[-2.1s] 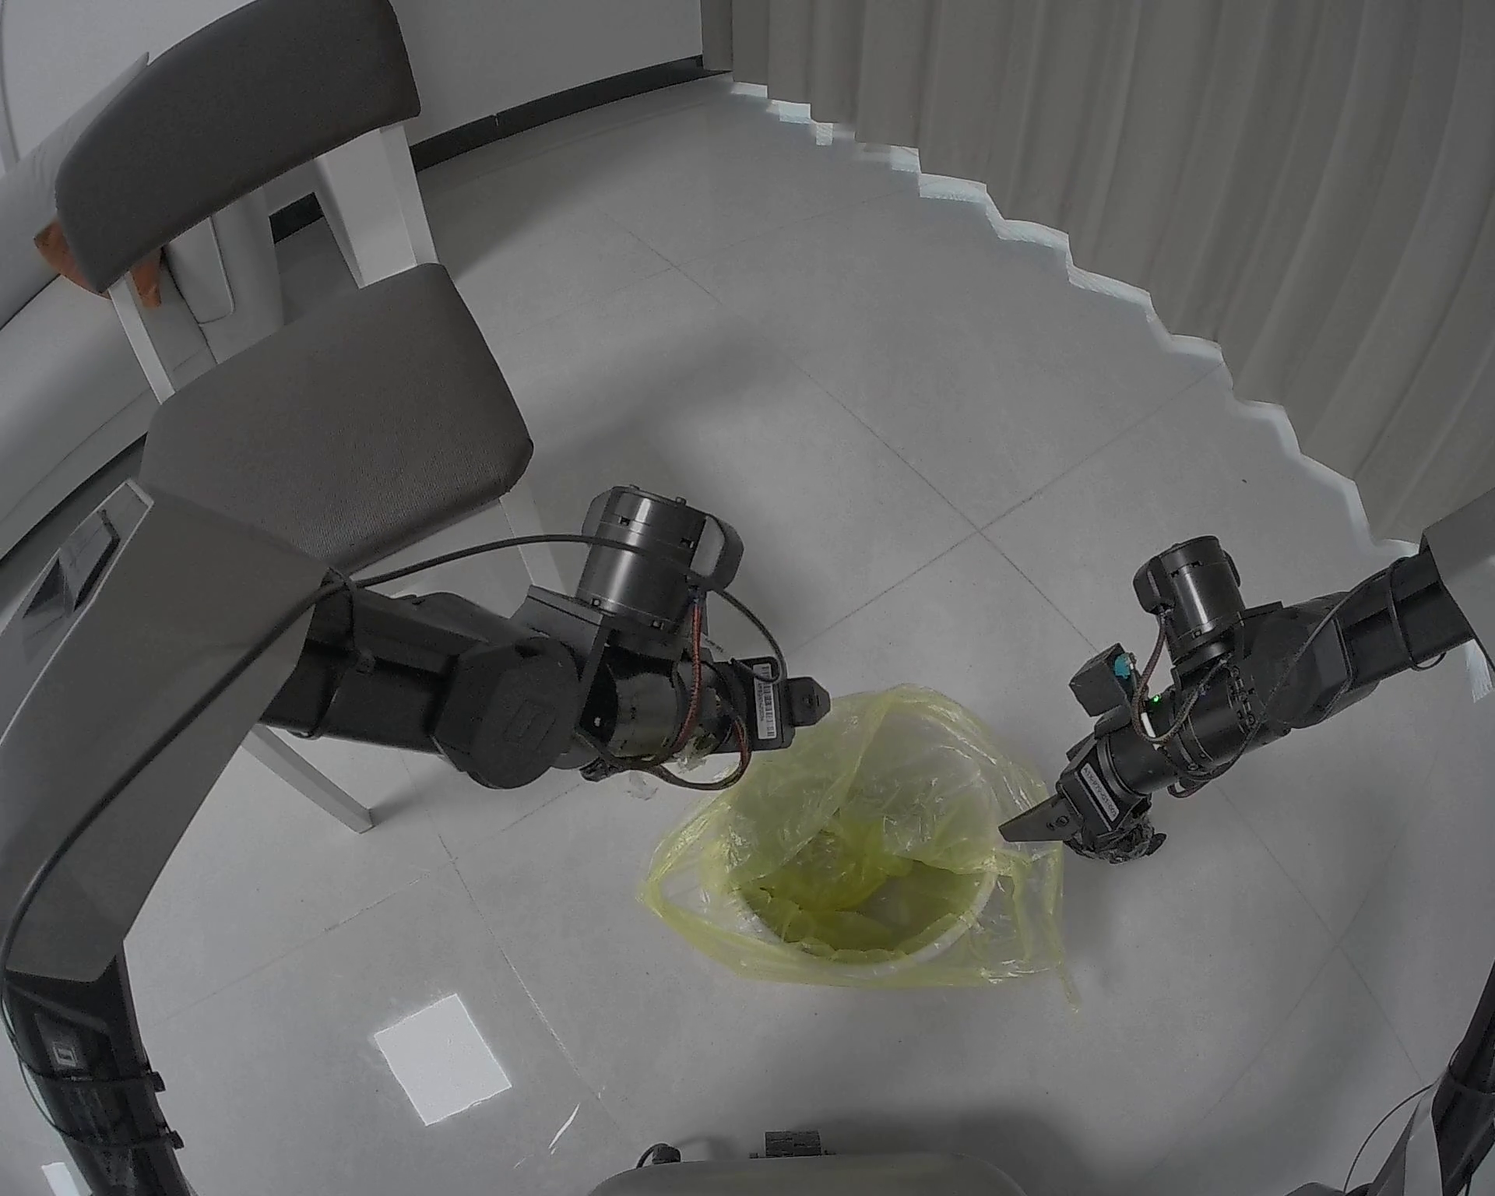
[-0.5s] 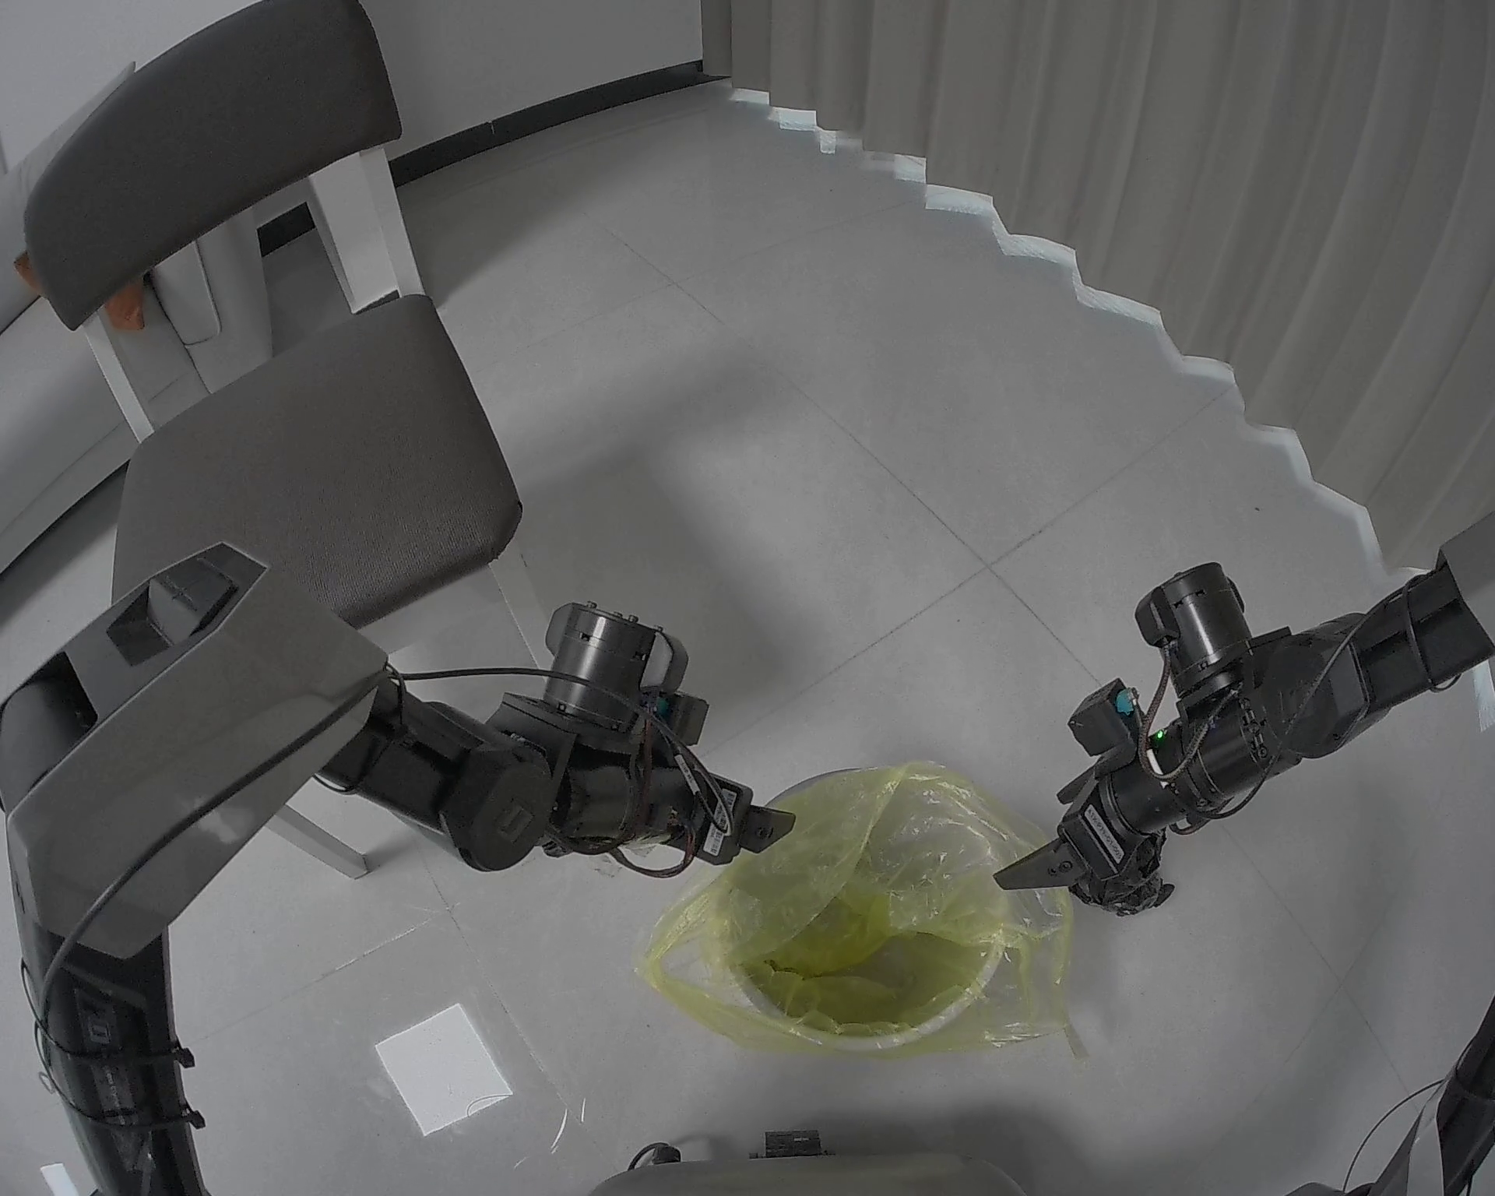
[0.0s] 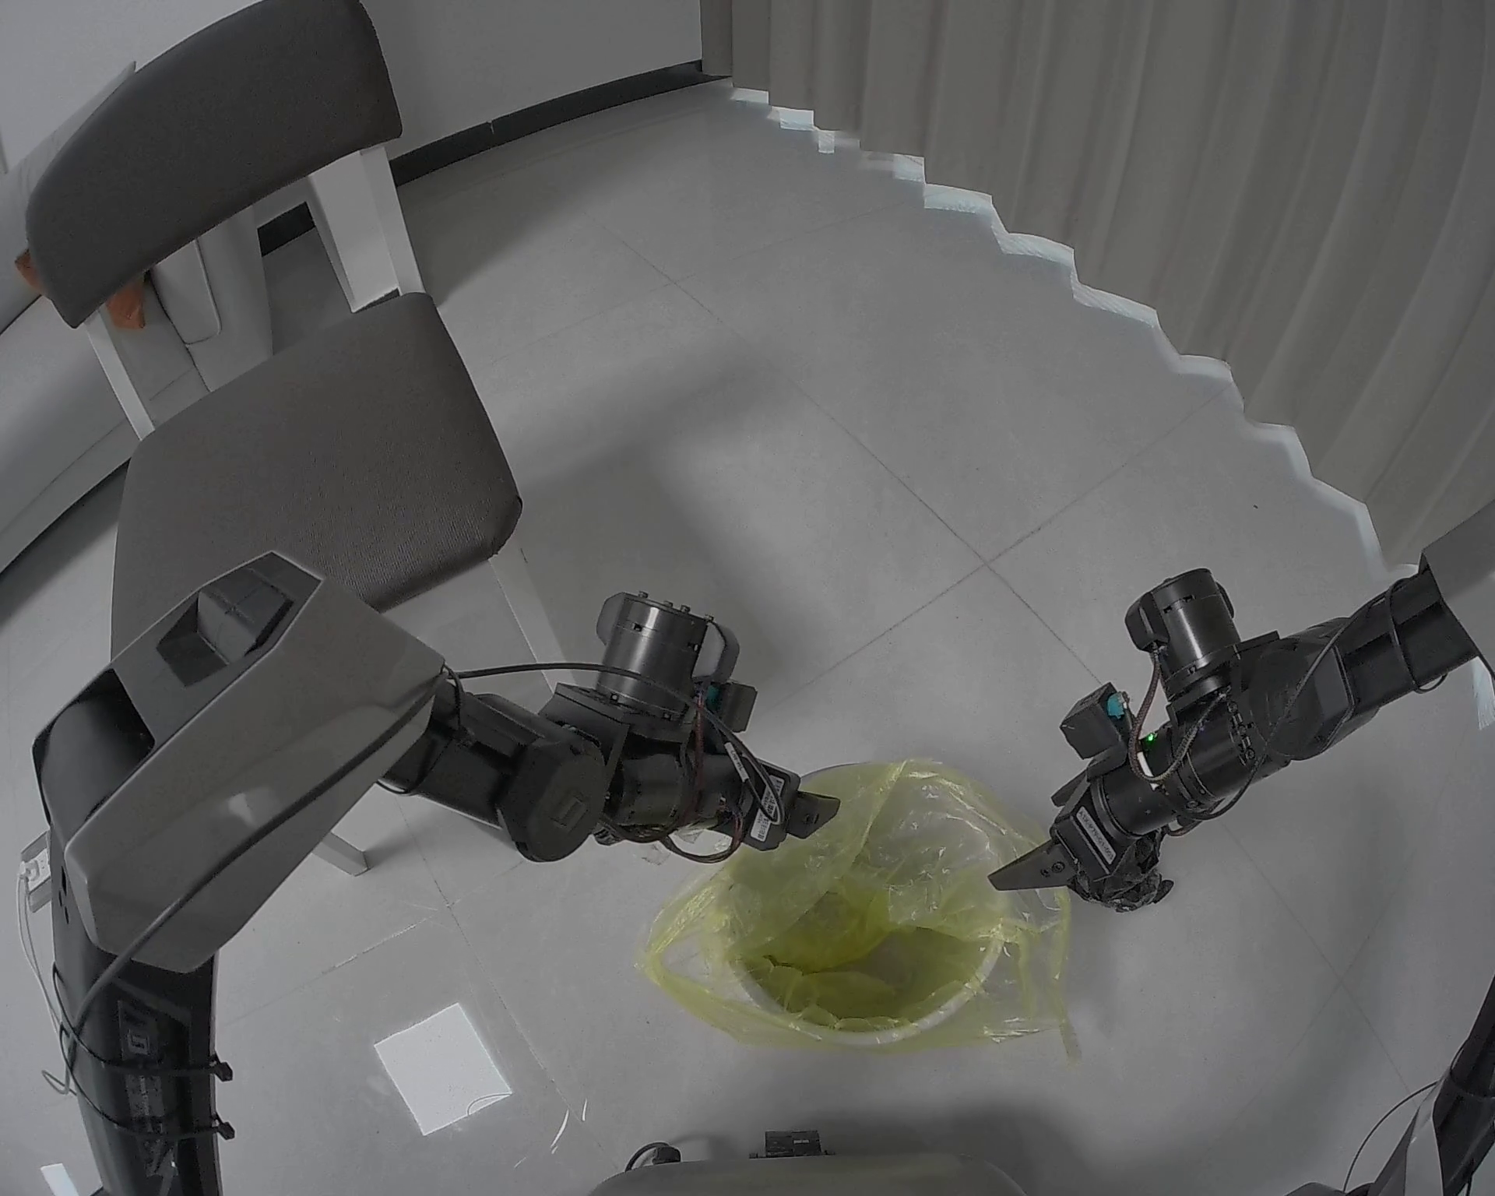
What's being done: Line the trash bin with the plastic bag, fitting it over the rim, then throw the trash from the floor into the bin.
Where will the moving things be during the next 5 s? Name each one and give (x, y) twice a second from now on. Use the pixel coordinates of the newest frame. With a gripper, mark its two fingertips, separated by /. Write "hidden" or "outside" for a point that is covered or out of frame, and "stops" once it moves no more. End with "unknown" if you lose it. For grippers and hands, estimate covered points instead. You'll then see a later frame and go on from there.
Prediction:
yellow plastic bag: (867, 911) (867, 910) (867, 925) (868, 966) (869, 1007) (869, 1012) (870, 1013) (875, 1009) (872, 997) stops
white round trash bin: (864, 906) (864, 905) (865, 919) (866, 957) (867, 995) stops
crumpled black wrapper with white label: (1121, 864) (1121, 863) (1122, 873) (1125, 901) (1128, 930) stops
robot's left gripper: (727, 762)/(832, 809) (718, 750)/(836, 785) (732, 744)/(856, 767) (739, 806)/(862, 842) (769, 864)/(887, 907) (752, 872)/(868, 913) (758, 881)/(872, 922) (799, 892)/(811, 896) (772, 866)/(778, 867) (740, 823)/(746, 824) (736, 810)/(741, 812)
robot's right gripper: (1002, 865)/(1064, 792) (1005, 865)/(1067, 792) (1008, 863)/(1070, 790) (1009, 880)/(1069, 803) (999, 916)/(1056, 835) (992, 920)/(1049, 839) (980, 928)/(1035, 851) (1003, 885)/(1005, 881) (994, 864)/(997, 861) (981, 832)/(983, 828) (979, 826)/(982, 823)

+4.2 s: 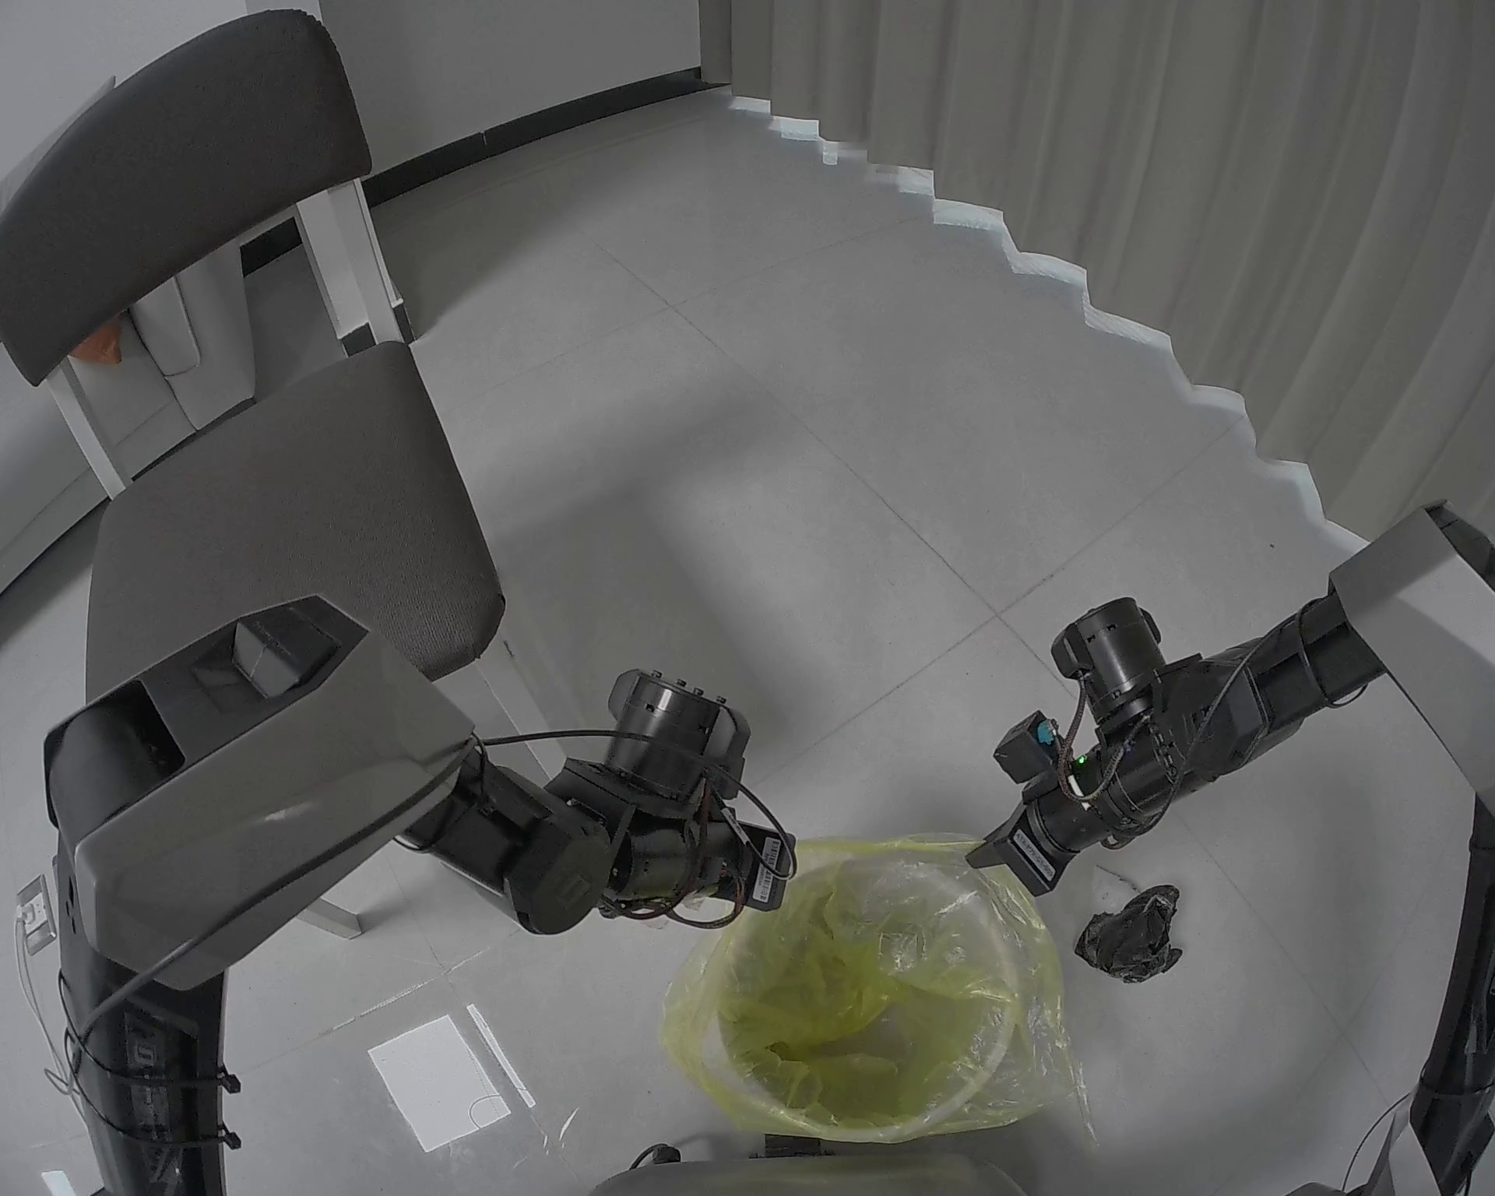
robot's left gripper: (761, 850)/(766, 852) (738, 807)/(744, 808) (733, 818)/(738, 819) (729, 840)/(734, 841) (725, 847)/(730, 848) (731, 841)/(737, 842) (693, 853)/(771, 855) (630, 851)/(734, 858) (572, 855)/(678, 863) (603, 850)/(711, 839) (541, 824)/(650, 809)
robot's right gripper: (984, 848)/(987, 844) (983, 823)/(986, 820) (975, 831)/(978, 828) (961, 852)/(963, 849) (939, 881)/(972, 846) (958, 875)/(1017, 817) (970, 868)/(1029, 810) (972, 863)/(1032, 804) (1001, 844)/(1061, 789) (1022, 829)/(1083, 775) (1027, 826)/(1088, 771)

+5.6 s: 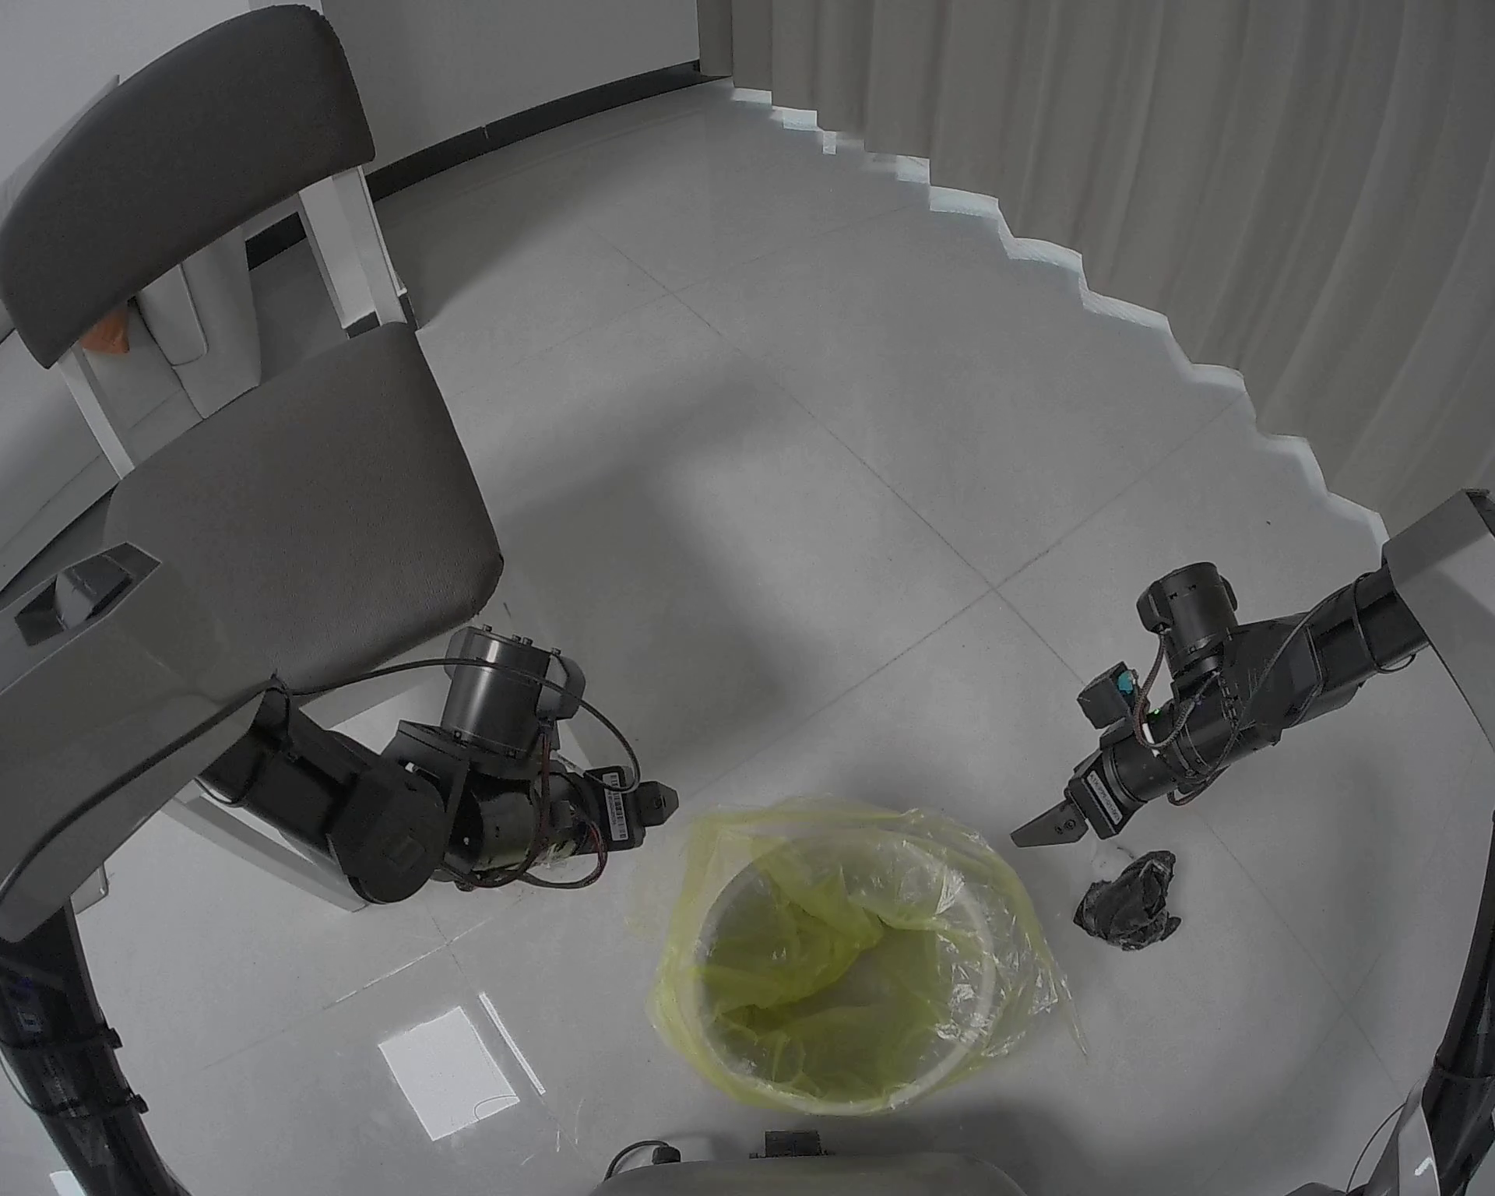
yellow plastic bag: (850, 955) (857, 890) stops
white round trash bin: (846, 974) (846, 906) stops
crumpled black wrapper with white label: (1126, 899) (1119, 853) stops
robot's left gripper: (555, 819)/(673, 807) (561, 884)/(685, 893) (568, 911)/(687, 922) (573, 895)/(688, 902) (624, 899)/(654, 901) (642, 896)/(648, 897) (668, 882)/(673, 883) (688, 861)/(693, 862) (622, 858)/(730, 868) (577, 880)/(688, 888) (565, 886)/(676, 881)
robot's right gripper: (1024, 826)/(1086, 766) (1015, 823)/(1076, 760) (1017, 824)/(1078, 761) (1021, 819)/(1082, 756) (1023, 815)/(1084, 752) (1023, 813)/(1085, 750) (1027, 806)/(1088, 743) (1035, 798)/(1096, 739) (1042, 795)/(1103, 738) (1046, 794)/(1107, 738) (1053, 799)/(1115, 744)

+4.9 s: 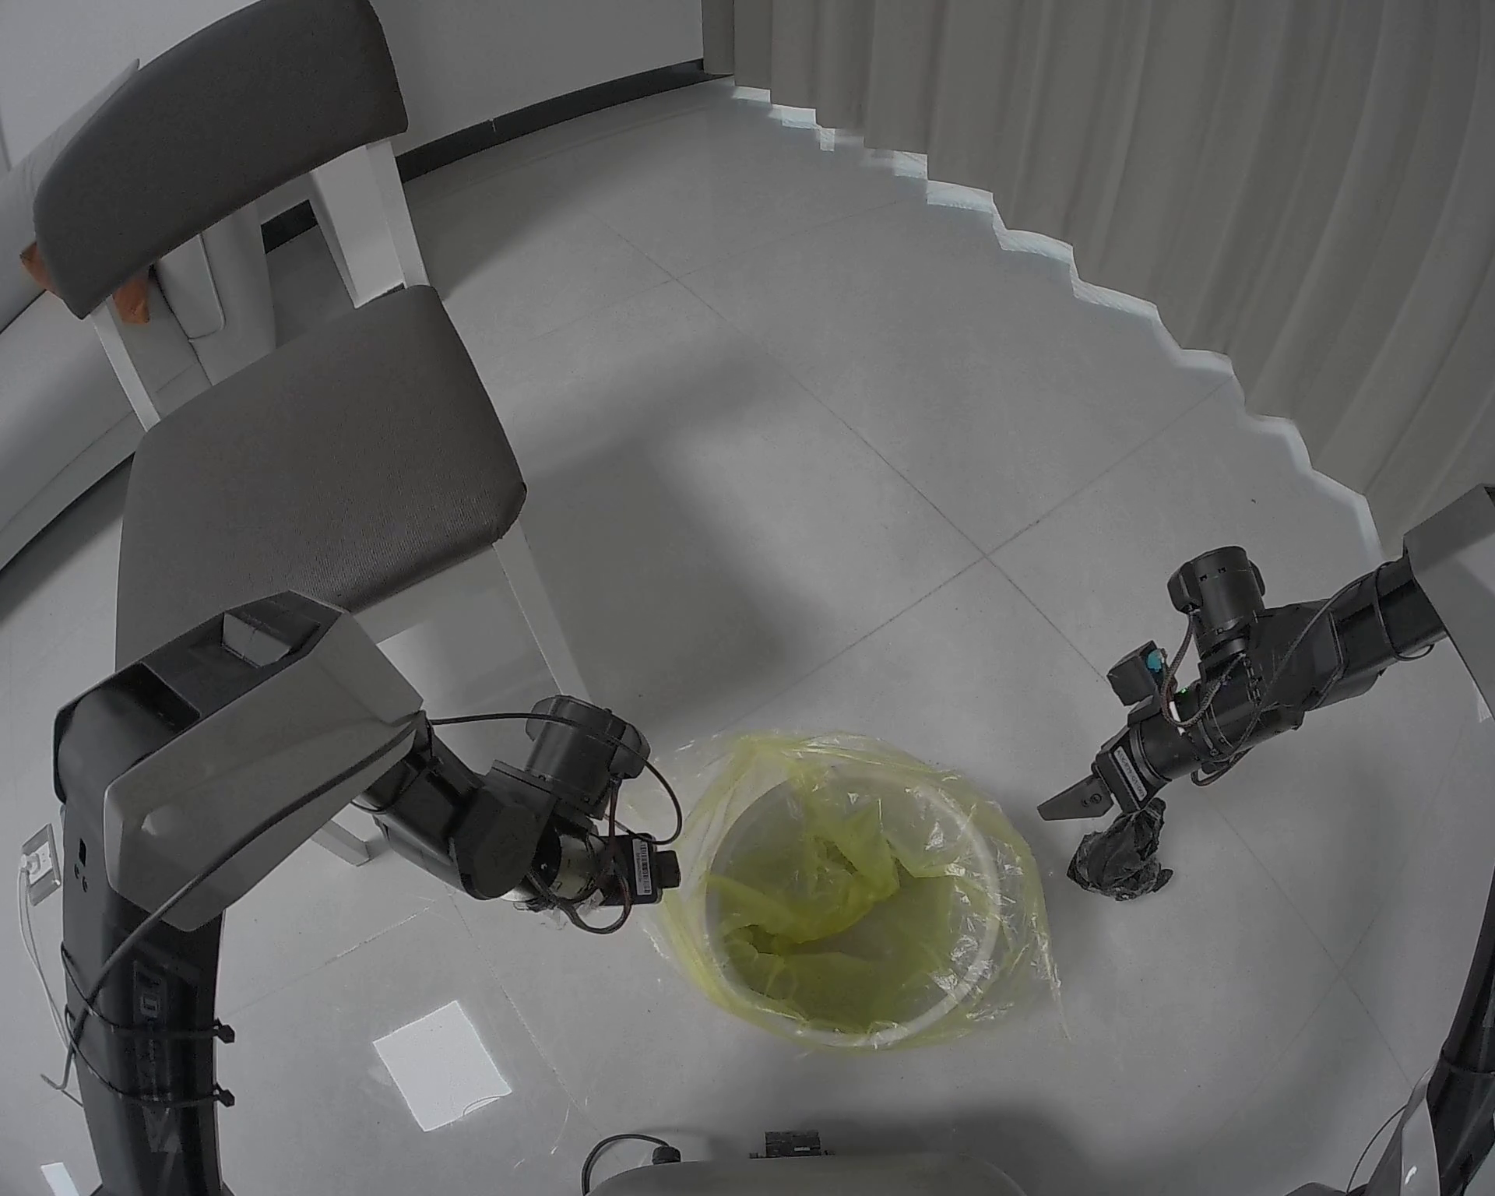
crumpled black wrapper with white label: (1119, 850) (1119, 850) (1119, 850) (1119, 850) (1119, 850) (1119, 850) (1119, 850) (1119, 850) (1116, 849) (1142, 786) (1112, 790)
robot's left gripper: (563, 885)/(674, 880) (559, 892)/(671, 901) (579, 868)/(689, 866) (574, 839)/(688, 832) (586, 780)/(710, 771) (569, 741)/(702, 729) (576, 720)/(710, 705) (583, 726)/(717, 711) (584, 731)/(717, 714) (553, 766)/(685, 751) (436, 766)/(566, 759)
robot's right gripper: (1052, 799)/(1114, 743) (1059, 796)/(1121, 741) (1066, 793)/(1128, 739) (1087, 781)/(1149, 730) (1108, 795)/(1167, 749) (1101, 795)/(1158, 757) (1120, 822)/(1175, 782) (1114, 848)/(1168, 807) (1134, 834)/(1143, 828) (1170, 784)/(1173, 781) (1201, 639)/(1204, 635)

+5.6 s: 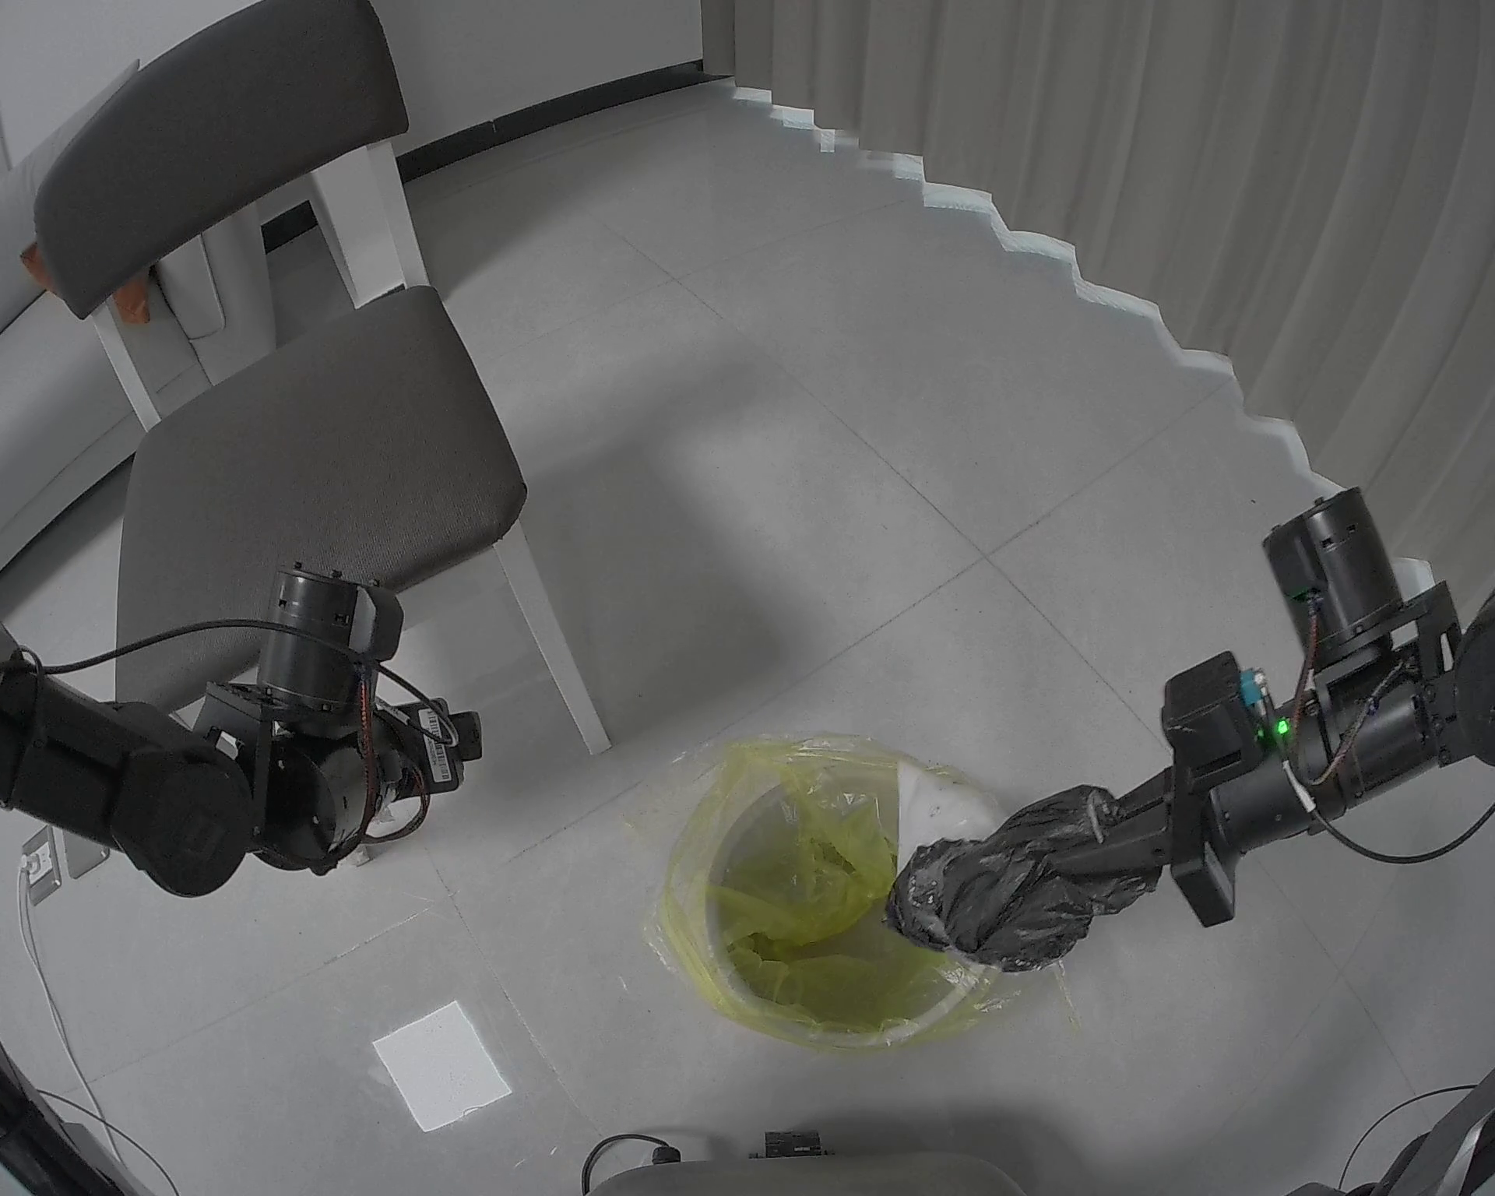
yellow plastic bag: (853, 890) (853, 890) (853, 890) (854, 891) (855, 892) (855, 892) (855, 892) (855, 892) (870, 897) (908, 909) (915, 909)
white round trash bin: (853, 904) (853, 904) (853, 904) (853, 904) (853, 904) (853, 904) (853, 904) (853, 904) (870, 909) (912, 922) (921, 923)
crumpled black wrapper with white label: (1014, 878) (909, 922) (845, 923) (837, 939) (852, 956) (851, 957) (850, 958) (850, 958) (866, 961) (905, 970) (916, 968)
robot's left gripper: (343, 747)/(470, 729) (340, 730)/(466, 703) (337, 706)/(464, 675) (330, 698)/(457, 665) (330, 699)/(457, 664) (314, 687)/(440, 649) (286, 685)/(410, 643) (285, 689)/(409, 647) (277, 697)/(399, 655) stops
robot's right gripper: (1062, 843)/(1064, 835) (939, 875)/(940, 869) (868, 904)/(870, 899) (842, 896)/(845, 891) (838, 908)/(884, 840) (883, 849)/(928, 774) (979, 845)/(1026, 774) (1000, 858)/(1047, 799) (1010, 853)/(1031, 829) (1011, 834)/(1017, 828) (999, 818)/(1006, 810)

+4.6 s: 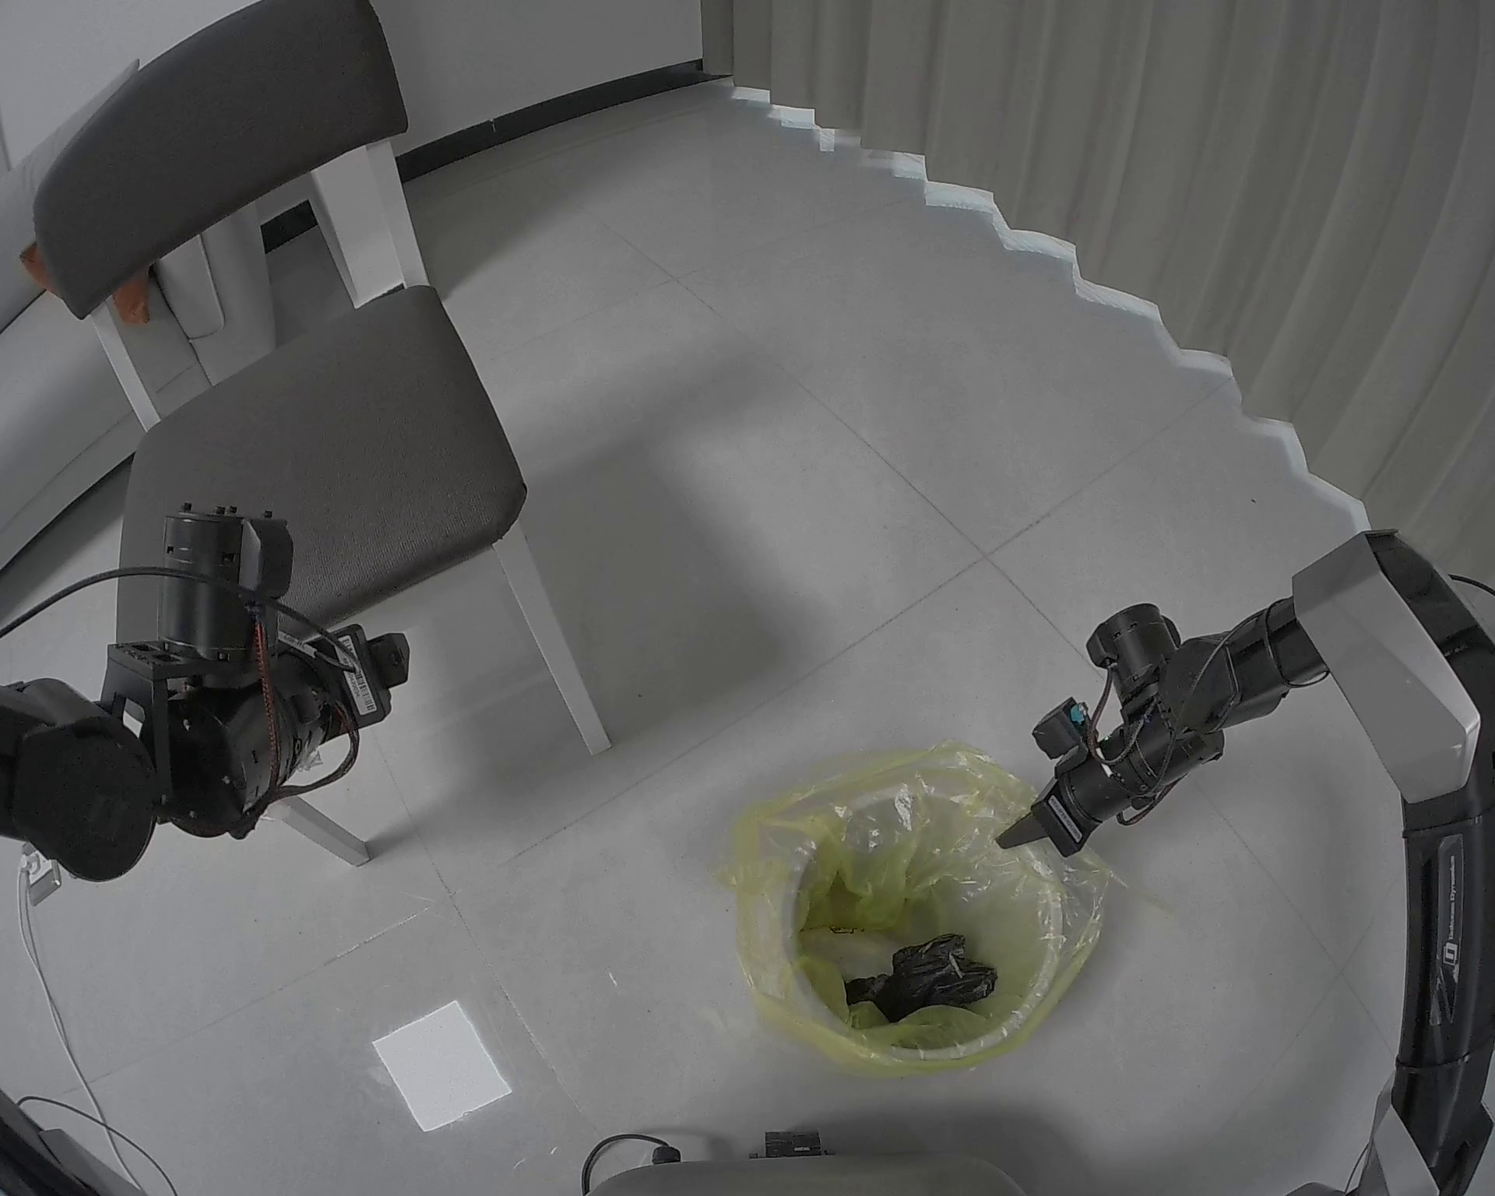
robot's left gripper: (276, 695)/(398, 654) (275, 695)/(397, 652) (274, 696)/(396, 654) (271, 698)/(393, 656) (267, 701)/(389, 659) (263, 693)/(385, 649) (262, 692)/(383, 647) (259, 693)/(380, 648) (262, 705)/(383, 662) (331, 755)/(459, 727) (542, 801)/(662, 785)
robot's right gripper: (1009, 831)/(1015, 824) (998, 819)/(1004, 811) (988, 835)/(1035, 781) (1028, 805)/(1052, 780) (1036, 796)/(1038, 794) (1019, 803)/(1022, 801) (1014, 818)/(1017, 815) (1004, 827)/(1031, 805) (1041, 816)/(1091, 775) (1096, 774)/(1147, 736) (1125, 764)/(1177, 720)

